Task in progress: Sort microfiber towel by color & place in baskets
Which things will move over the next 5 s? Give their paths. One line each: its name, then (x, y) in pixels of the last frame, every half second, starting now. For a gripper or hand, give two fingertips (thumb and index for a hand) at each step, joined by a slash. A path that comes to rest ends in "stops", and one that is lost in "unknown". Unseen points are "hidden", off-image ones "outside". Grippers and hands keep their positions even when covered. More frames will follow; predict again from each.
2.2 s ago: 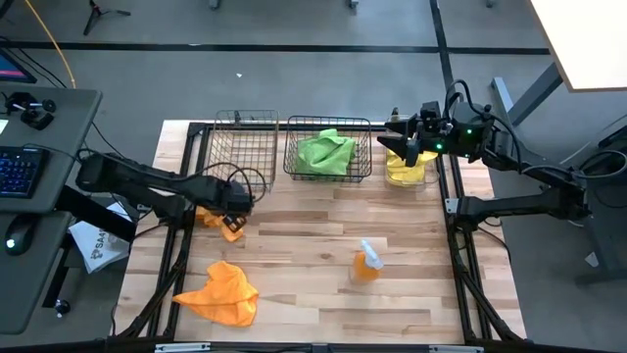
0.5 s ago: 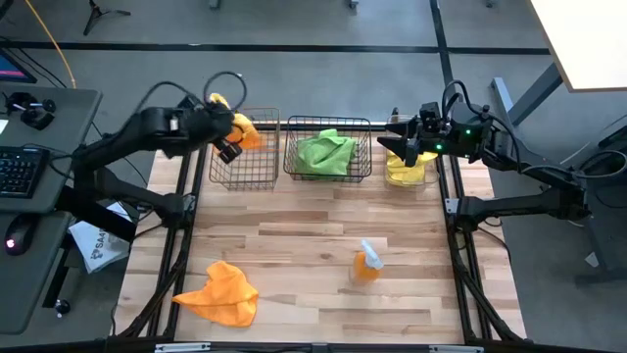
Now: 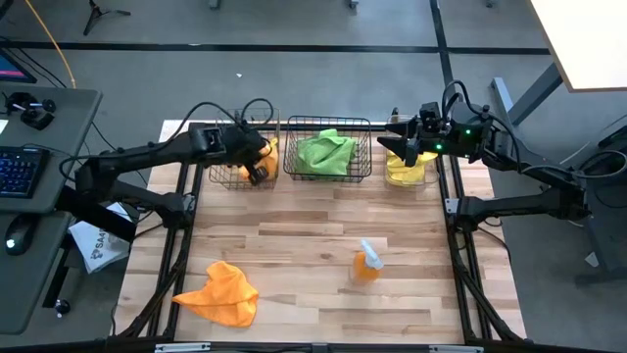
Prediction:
orange microfiber towel: (221, 295) (221, 295) (223, 296) (224, 297) (240, 295) (276, 218) (246, 122) (246, 127) (249, 140) (250, 150) (250, 155)
robot's left gripper: (261, 155)/(261, 155) (249, 140)/(253, 148) (244, 220)/(247, 235) (226, 274)/(226, 290) (233, 287)/(235, 298) (280, 221)/(280, 221) (225, 107)/(225, 107) (229, 110)/(229, 110) (240, 148)/(241, 148) (240, 131)/(249, 134) (253, 139)/(261, 143)
robot's right gripper: (378, 139)/(385, 128) (378, 139)/(385, 128) (377, 150)/(382, 138) (378, 162)/(383, 149) (378, 162)/(384, 149) (379, 160)/(385, 147) (376, 146)/(383, 135) (360, 151)/(369, 141) (361, 148)/(369, 139) (372, 145)/(379, 134) (379, 147)/(386, 135)

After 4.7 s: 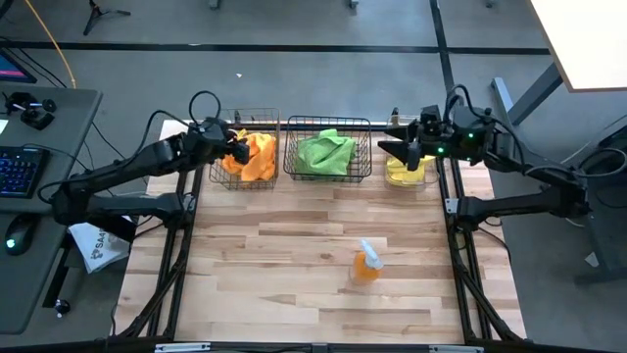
robot's left gripper: (235, 135)/(245, 139) (266, 133)/(272, 138) (275, 144)/(278, 154) (278, 161)/(278, 172) (273, 165)/(274, 174) (279, 183)/(279, 184) (263, 189)/(263, 189) (255, 193)/(255, 193) stops
robot's right gripper: (378, 143)/(384, 132) (379, 149)/(386, 138) (383, 162)/(389, 150) (402, 179)/(408, 165) (386, 208)/(389, 198) (392, 193)/(392, 192) (400, 190)/(399, 189) (401, 190)/(401, 190) (405, 205)/(405, 205) (403, 214)/(403, 214) (395, 214)/(395, 214)

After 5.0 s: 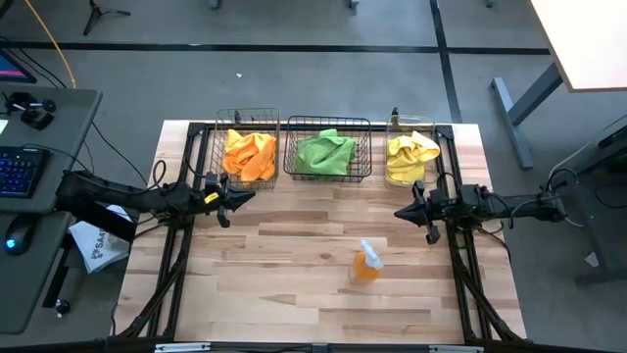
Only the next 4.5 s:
human hand: outside outside outside outside outside outside outside (0, 284)/(8, 277) (1, 258)/(14, 246) (2, 231)/(21, 215)
robot's left gripper: (255, 194)/(255, 194) (255, 194)/(255, 194) (255, 195)/(255, 195) (243, 187)/(243, 187) (245, 213)/(245, 213) (242, 223)/(242, 223) stops

